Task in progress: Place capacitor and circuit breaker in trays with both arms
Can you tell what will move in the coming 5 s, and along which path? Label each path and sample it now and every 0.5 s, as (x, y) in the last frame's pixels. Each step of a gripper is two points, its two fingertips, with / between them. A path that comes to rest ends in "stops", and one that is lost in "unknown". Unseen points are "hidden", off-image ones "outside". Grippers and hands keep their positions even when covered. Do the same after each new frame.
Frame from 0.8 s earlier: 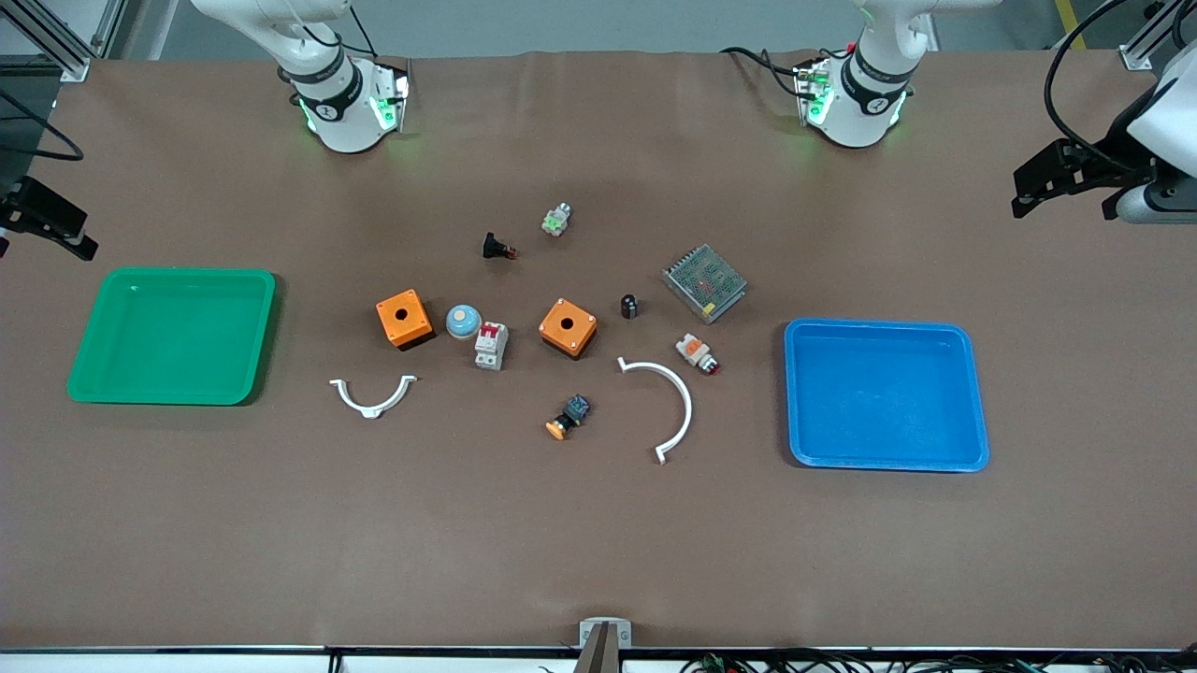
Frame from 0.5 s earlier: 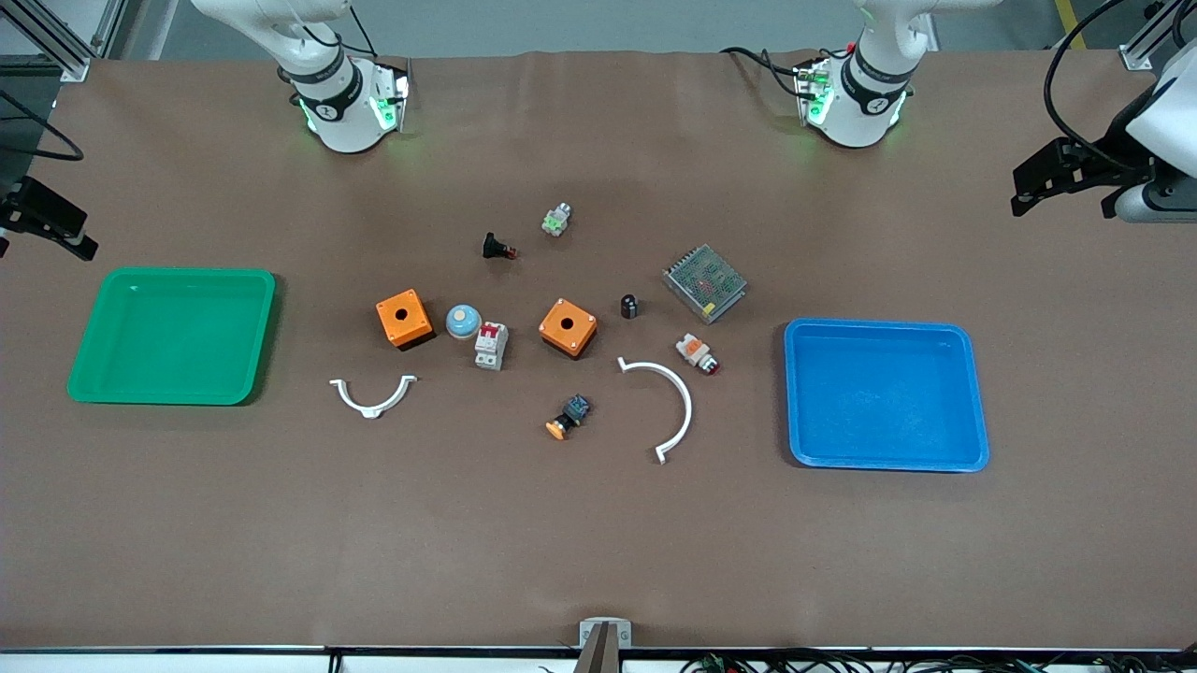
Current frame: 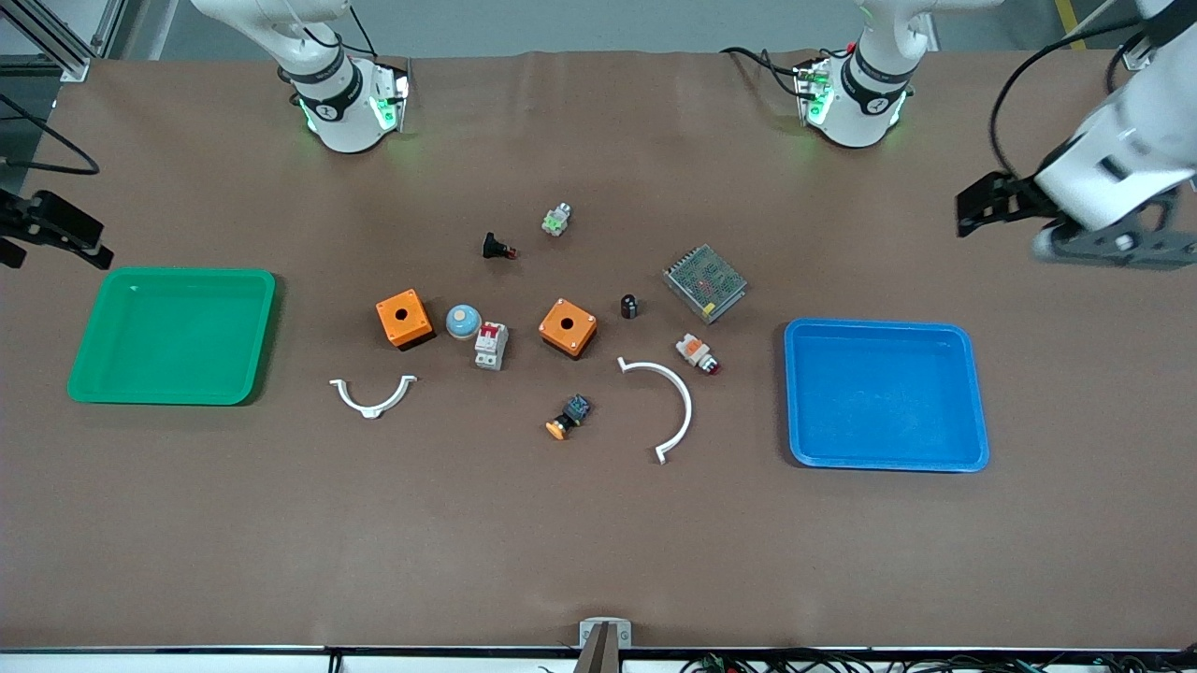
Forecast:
white and red circuit breaker: (490, 346) (490, 346) (490, 346) (490, 346) (490, 346) (490, 346) (470, 343) (360, 329) (249, 315) (184, 312) (171, 322)
small black capacitor: (628, 305) (628, 305) (628, 305) hidden hidden hidden hidden hidden (845, 372) (884, 384) (894, 396)
robot's left gripper: (960, 231)/(1039, 237) (787, 284)/(853, 282) (668, 310)/(722, 299) (624, 318)/(659, 304) (615, 318)/(644, 305) (617, 316)/(641, 305) (618, 313)/(633, 306) (681, 342)/(698, 333) (816, 367)/(833, 357) (889, 382)/(905, 373) (890, 398)/(906, 391)
robot's right gripper: (28, 262)/(109, 263) (174, 291)/(248, 291) (367, 310)/(427, 311) (446, 324)/(498, 328) (454, 339)/(504, 343) (465, 342)/(507, 347) (479, 344)/(499, 346) (446, 324)/(468, 328) (236, 310)/(261, 314) (152, 309)/(175, 310) (149, 319)/(170, 319)

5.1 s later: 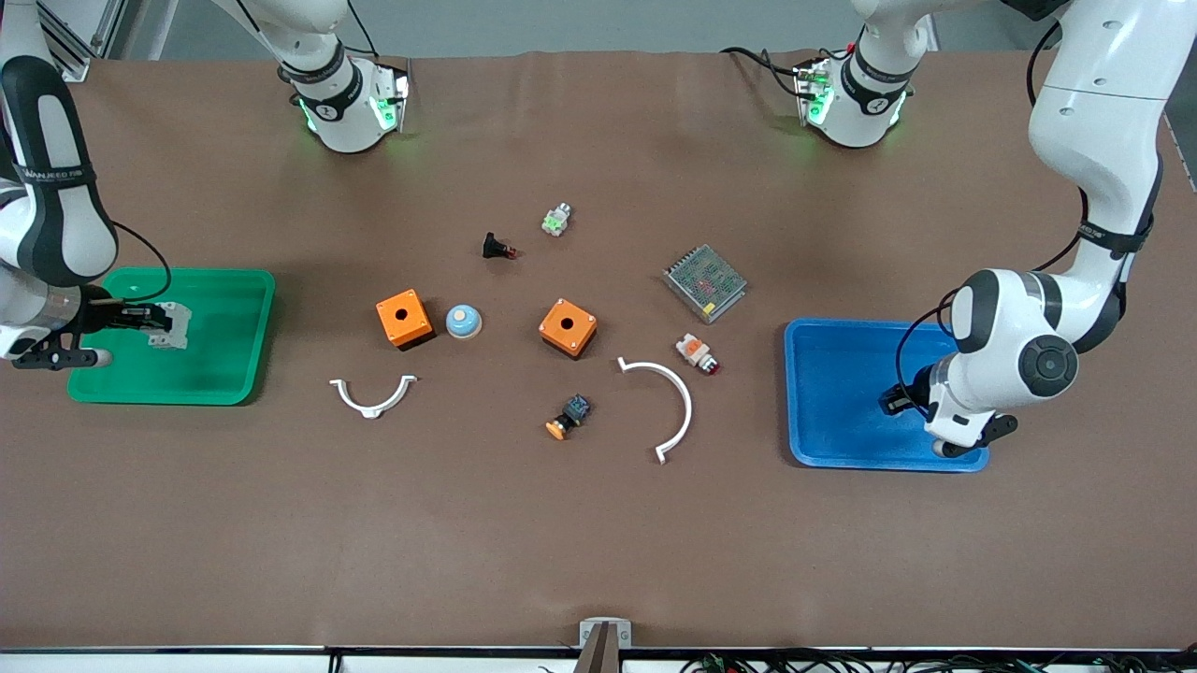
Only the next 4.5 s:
robot's left gripper: (887, 403)/(909, 393) (921, 414)/(975, 404) (1017, 358)/(1094, 352) (1017, 267)/(1100, 266) (982, 203)/(1062, 204) (981, 206)/(1060, 206) (983, 208)/(1062, 208) (987, 229)/(1067, 230) (987, 230)/(1068, 230) unknown
robot's right gripper: (145, 324)/(165, 323) (154, 330)/(175, 328) (118, 326)/(167, 324) (140, 308)/(198, 312) (151, 288)/(210, 293) (104, 258)/(173, 261) (53, 267)/(128, 271) (8, 285)/(87, 290) (4, 286)/(83, 291) unknown

